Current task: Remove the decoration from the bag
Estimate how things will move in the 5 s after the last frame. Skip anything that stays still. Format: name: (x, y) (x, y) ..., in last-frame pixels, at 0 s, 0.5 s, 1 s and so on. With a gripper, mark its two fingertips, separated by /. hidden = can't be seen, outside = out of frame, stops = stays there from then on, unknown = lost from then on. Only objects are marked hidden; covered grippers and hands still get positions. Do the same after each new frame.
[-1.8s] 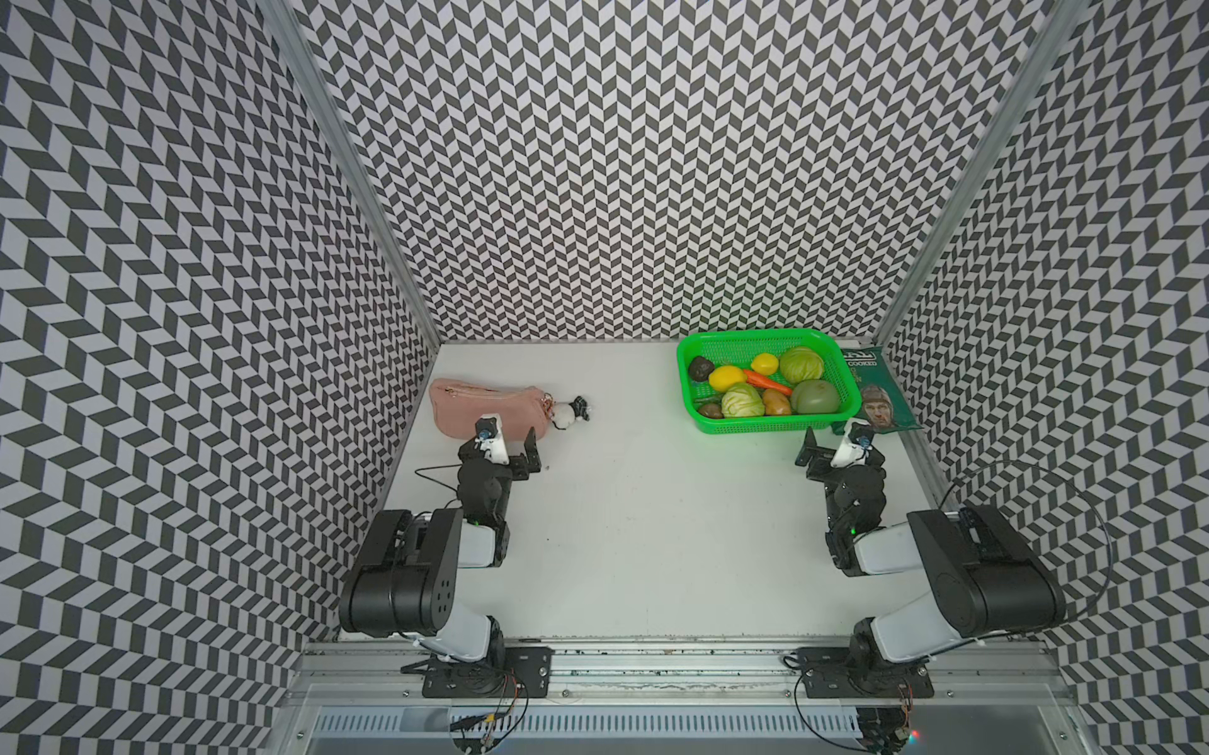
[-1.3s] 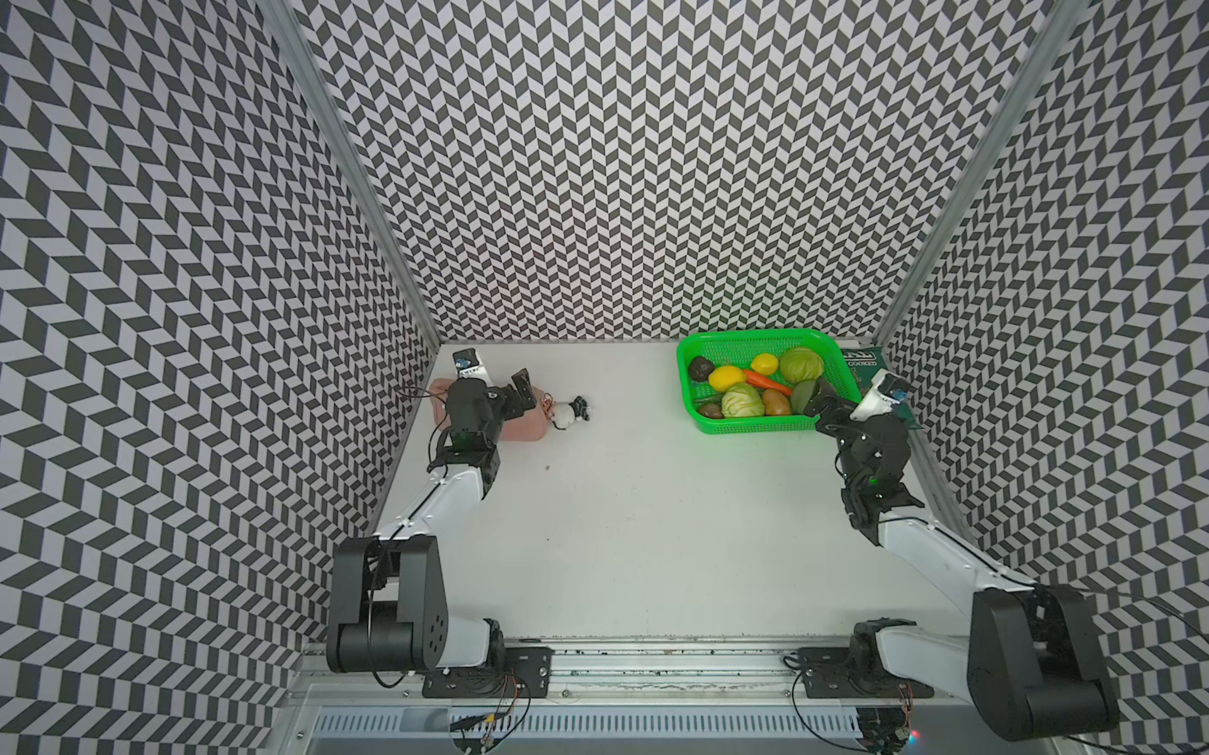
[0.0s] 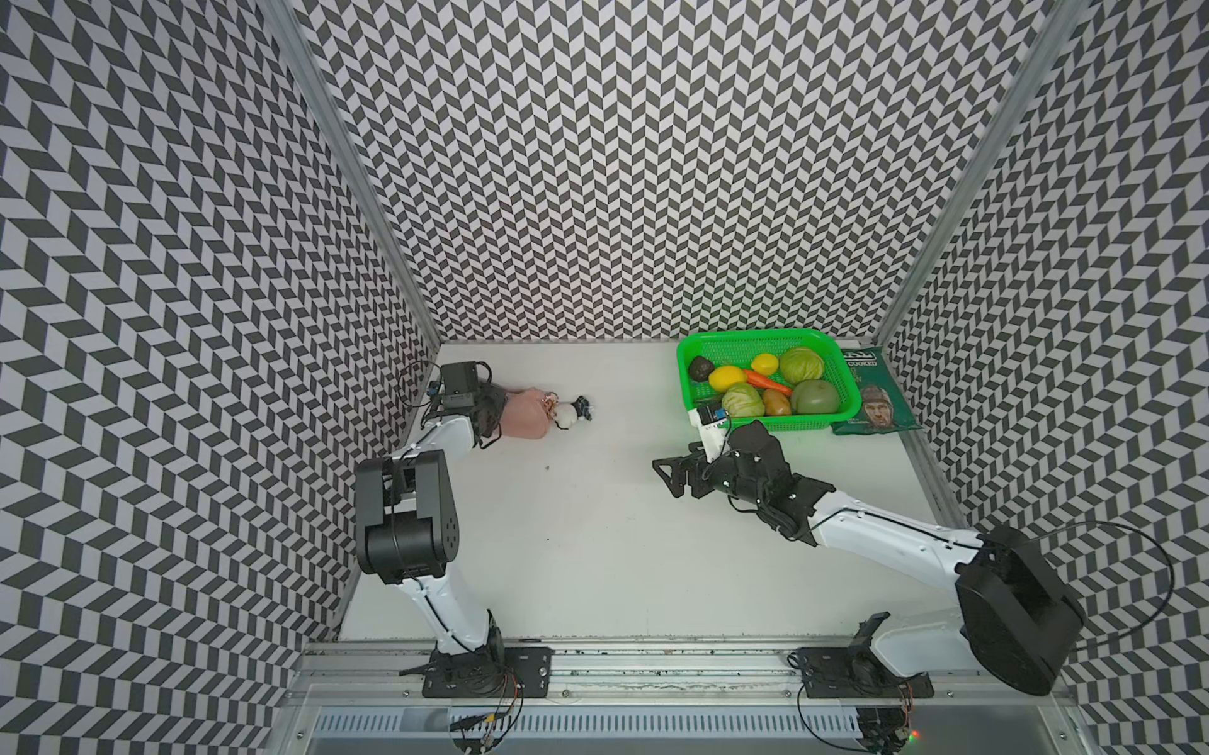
pink fabric pouch: (495, 410) (548, 446) (601, 483) (602, 483) (602, 483) (603, 482) (603, 480) (602, 477) (601, 475) stops
white and black plush charm: (572, 410) (622, 472) (673, 534) (673, 534) (673, 534) (673, 532) (672, 526) stops
robot's left gripper: (499, 406)/(503, 395) (560, 453)/(562, 448) (588, 486)/(607, 453) (584, 463)/(619, 437) (577, 438)/(619, 419) (585, 418)/(627, 401) (581, 432)/(622, 415) (577, 410)/(618, 392) (587, 439)/(625, 423) (615, 477)/(642, 454) (638, 496)/(662, 478)
robot's right gripper: (654, 463)/(689, 448) (663, 465)/(700, 449) (670, 464)/(710, 452) (669, 479)/(706, 465) (640, 540)/(674, 515) (632, 520)/(670, 500) (642, 490)/(682, 475) (643, 492)/(680, 474) (664, 505)/(691, 491) (657, 505)/(680, 491) (663, 480)/(693, 472)

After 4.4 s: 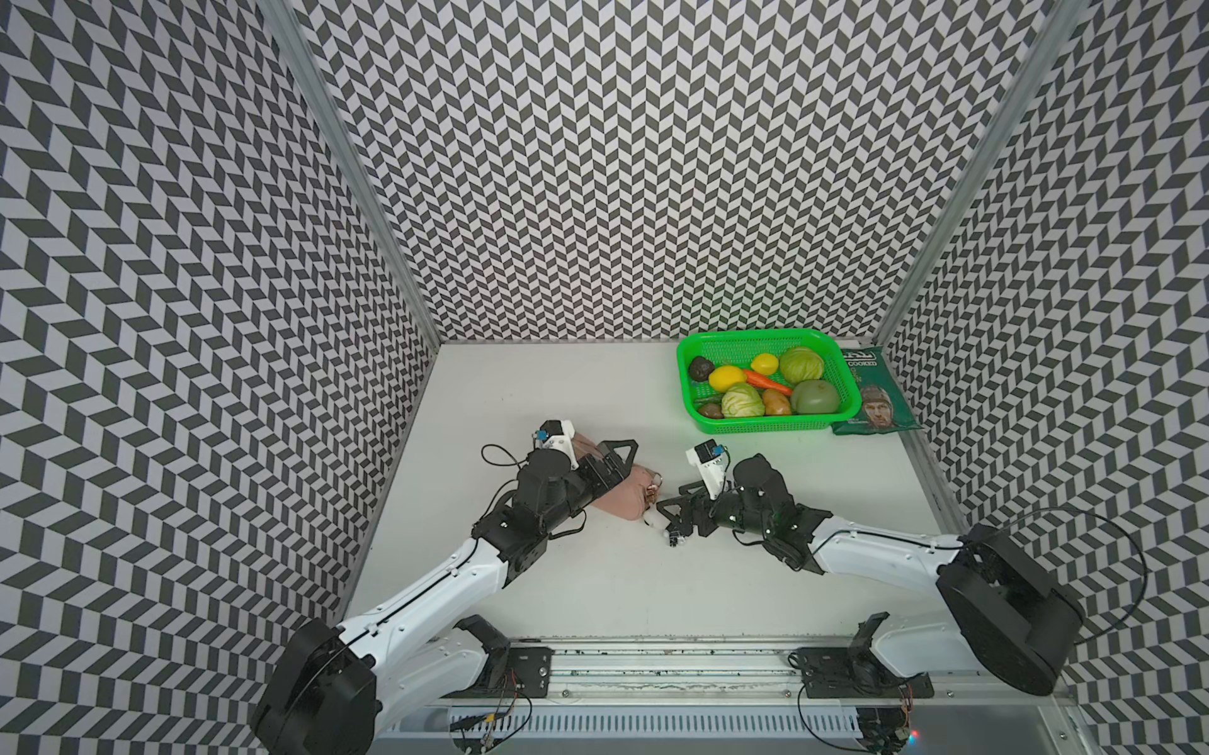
robot's left gripper: (607, 468)/(637, 446) (634, 495)/(659, 476) (643, 495)/(665, 481) (646, 488)/(663, 478) (648, 485)/(659, 479) (653, 483)/(655, 482) (649, 485)/(665, 476) (644, 482)/(665, 470) (642, 480)/(662, 469) (641, 479)/(659, 469) (642, 475)/(652, 470)
robot's right gripper: (657, 506)/(679, 492) (663, 485)/(693, 476) (661, 478)/(692, 472) (657, 481)/(688, 475) (655, 480)/(685, 473) (663, 484)/(693, 478) (675, 479)/(705, 472) (660, 464)/(690, 458) (653, 472)/(679, 466) stops

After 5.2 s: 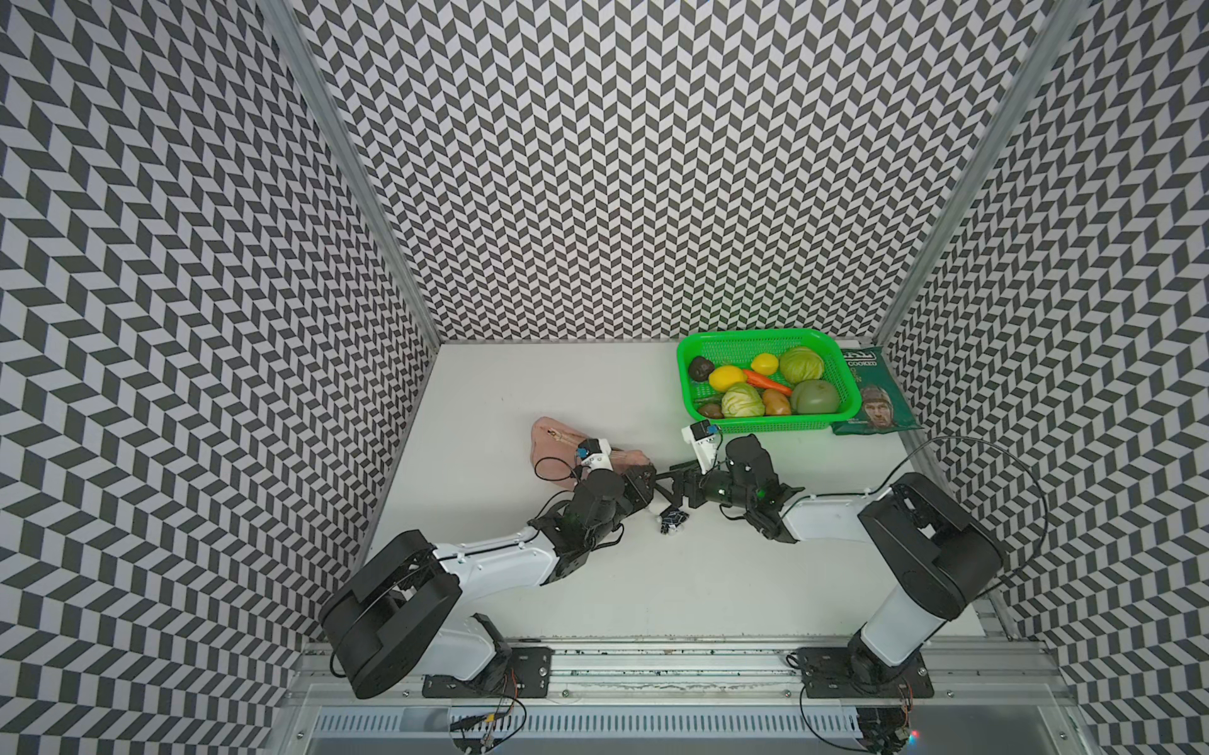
robot's right gripper: (649, 480)/(669, 471) (643, 477)/(658, 469) (642, 479)/(646, 477) (650, 480)/(652, 479) (655, 479)/(656, 478) (658, 478)/(659, 477) (658, 478)/(660, 476) (655, 476)/(667, 468) (668, 465)/(703, 450) (679, 474)/(715, 464) (668, 497)/(706, 478)

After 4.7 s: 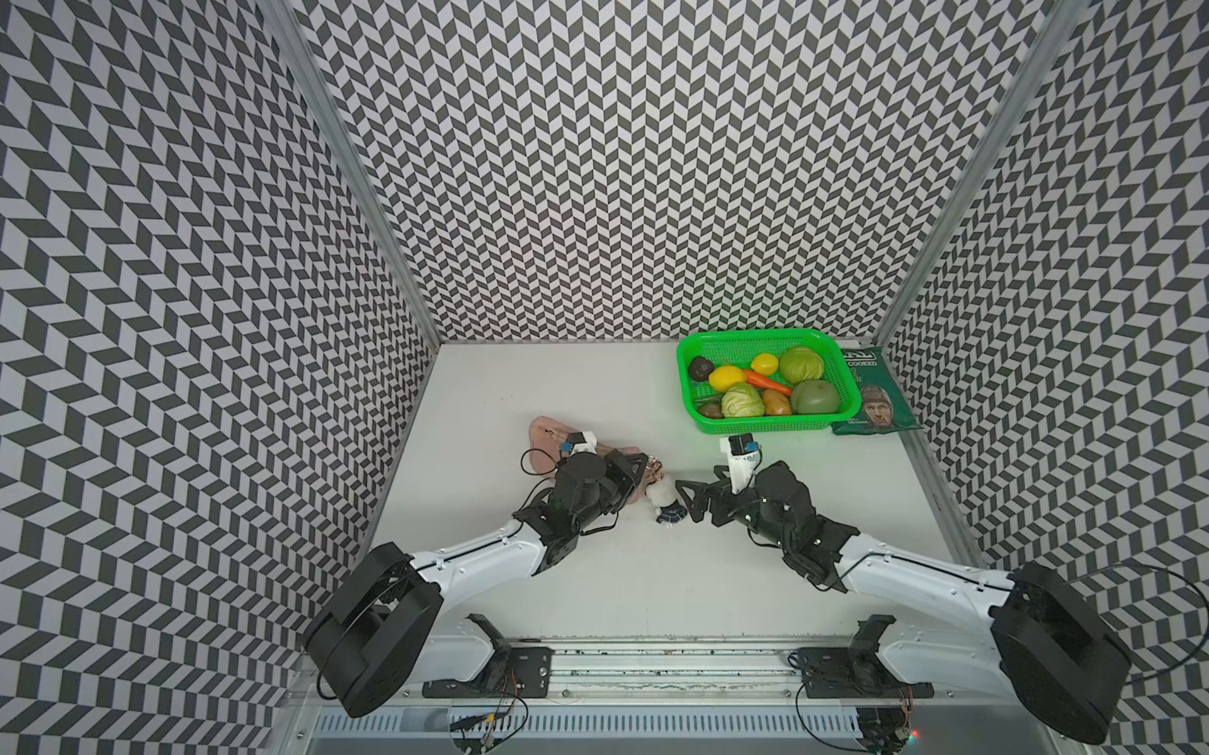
robot's right gripper: (676, 483)/(714, 470) (665, 494)/(705, 476) (669, 486)/(710, 469) (654, 492)/(695, 473) (639, 490)/(676, 472) (635, 493)/(669, 477) (638, 491)/(660, 479) (643, 504)/(659, 492) (631, 519)/(663, 494) (653, 506)/(689, 484) (647, 479)/(682, 460)

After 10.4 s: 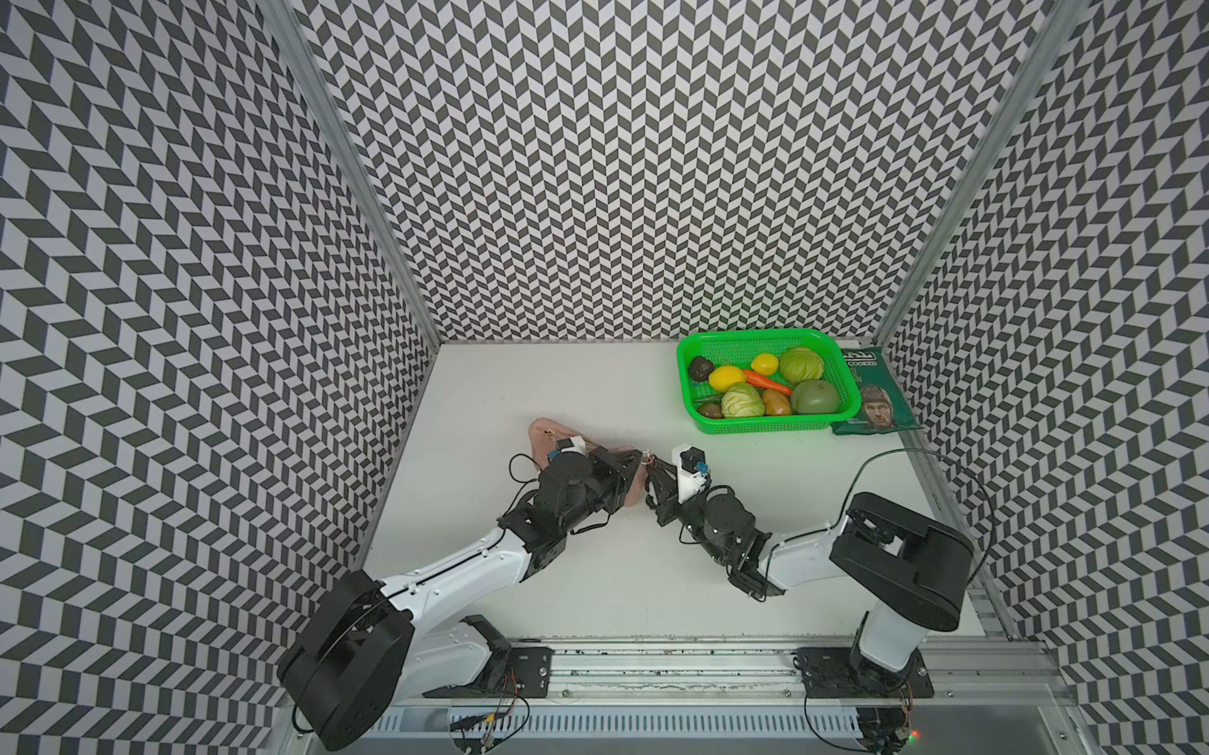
robot's right gripper: (648, 465)/(655, 462) (649, 462)/(657, 458) (654, 457)/(661, 455) (667, 446)/(674, 446) (680, 452)/(692, 452) (663, 476)/(695, 462) (653, 476)/(686, 458) (650, 469)/(680, 454) (654, 461)/(682, 448) (649, 461)/(673, 448) (650, 463)/(669, 452)

